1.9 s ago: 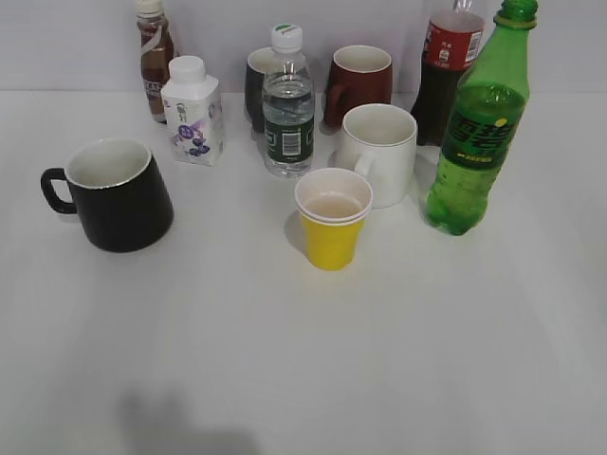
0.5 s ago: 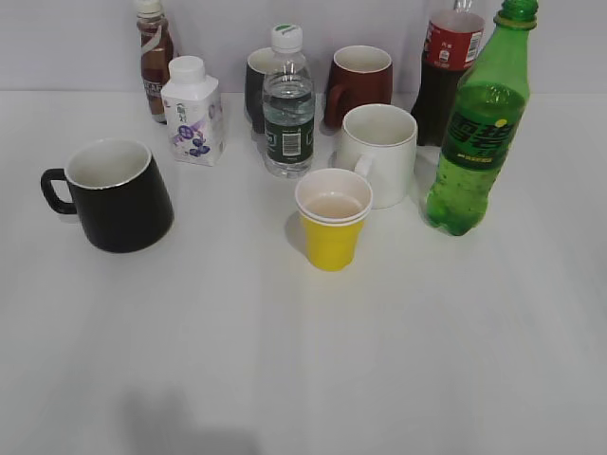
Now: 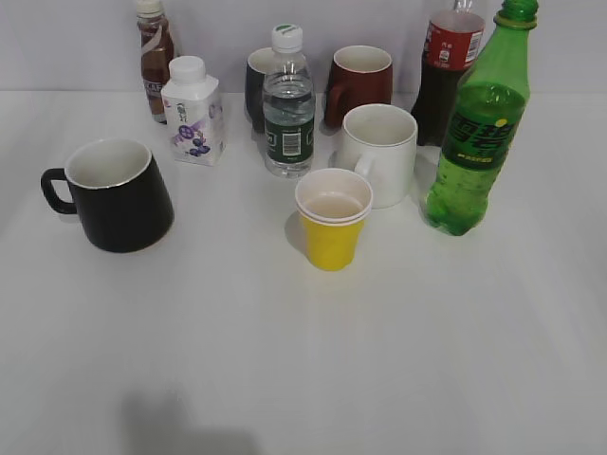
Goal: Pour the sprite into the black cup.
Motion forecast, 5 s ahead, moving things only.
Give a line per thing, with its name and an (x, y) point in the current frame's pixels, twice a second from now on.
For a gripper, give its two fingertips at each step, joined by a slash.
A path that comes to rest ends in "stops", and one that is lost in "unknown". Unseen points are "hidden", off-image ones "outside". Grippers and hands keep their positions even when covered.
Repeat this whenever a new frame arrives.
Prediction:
black mug with white interior: (115, 195) (115, 195) (115, 195) (115, 195) (115, 195) (108, 175) (98, 145) (93, 129) (99, 136) (137, 161) (180, 166)
green Sprite bottle: (480, 127) (480, 127) (480, 127) (480, 127) (480, 127) (480, 127) (480, 127) (480, 127) (479, 124) (475, 116) (453, 84)
robot's left gripper: outside outside (21, 216)/(50, 219) (38, 188)/(66, 192) (56, 171)/(80, 175) (78, 172)/(81, 173) (52, 107)/(55, 108) (42, 85)/(45, 86) (39, 85)/(43, 86) (99, 109)/(102, 111) (137, 109)/(140, 111)
robot's right gripper: outside outside outside outside outside outside outside (579, 169)/outside (480, 171)/(533, 154) (447, 126)/(478, 114) (428, 112)/(459, 85)

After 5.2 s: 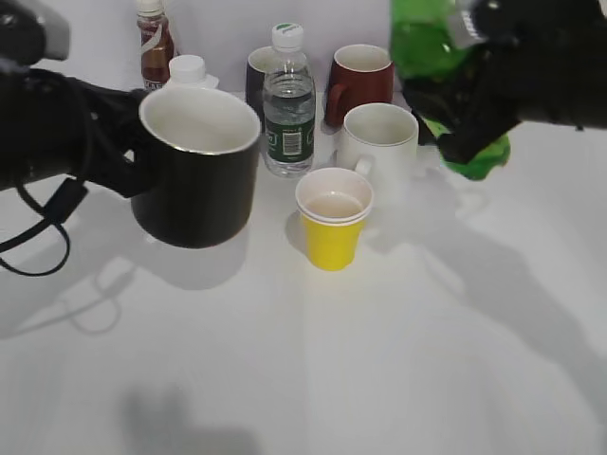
black mug with white interior: (193, 168) (227, 171) (241, 174) (241, 174) (241, 175) (241, 176) (241, 176) (241, 177) (213, 179) (173, 181) (134, 182)
green Sprite bottle: (446, 74) (397, 69) (394, 52) (398, 28) (399, 14) (398, 18) (394, 40) (390, 62) (426, 76) (477, 87) (528, 98)
robot's left gripper: (157, 108)/(160, 110) (191, 108)/(194, 110) (202, 112)/(206, 115) (202, 113)/(206, 115) (202, 113)/(206, 115) (202, 113)/(206, 115) (202, 115)/(205, 117) (202, 114)/(205, 116) (142, 67)/(146, 69) (63, 126)/(66, 126) (79, 156)/(83, 156)
robot's right gripper: (411, 90)/(441, 52) (386, 92)/(403, 38) (392, 70)/(396, 11) (401, 52)/outside (403, 43)/outside (403, 41)/outside (403, 41)/outside (388, 85)/(400, 29) (412, 105)/(449, 76) (523, 90)/(566, 83) (507, 103)/(548, 92)

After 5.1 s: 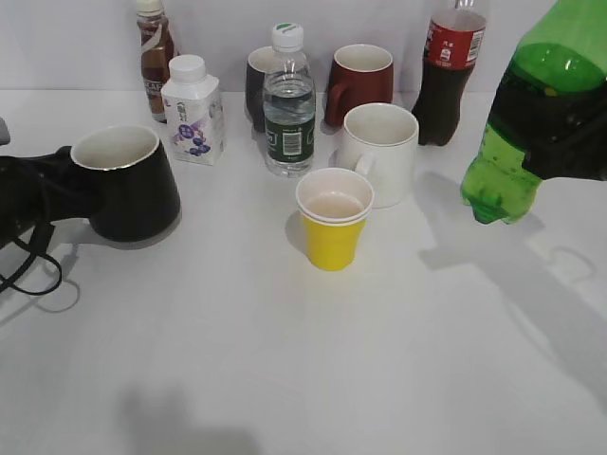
black mug with white interior: (124, 183) (131, 195) (129, 196) (128, 200) stops
green Sprite bottle: (541, 100) (540, 100) (539, 100) (538, 100) (542, 102) (536, 119) (521, 138) (516, 138) stops
robot's left gripper: (80, 155)/(83, 156) (89, 159)/(93, 161) (85, 157)/(94, 159) (73, 174)/(94, 179) (47, 197)/(72, 201) (25, 163)/(53, 167) outside/(18, 106) outside outside stops
robot's right gripper: (506, 102)/(548, 92) (506, 102)/(547, 92) (506, 102)/(547, 92) (506, 101)/(547, 91) (506, 100)/(547, 91) (511, 129)/(553, 119) (495, 149)/(535, 139) (512, 41)/(583, 27) outside stops

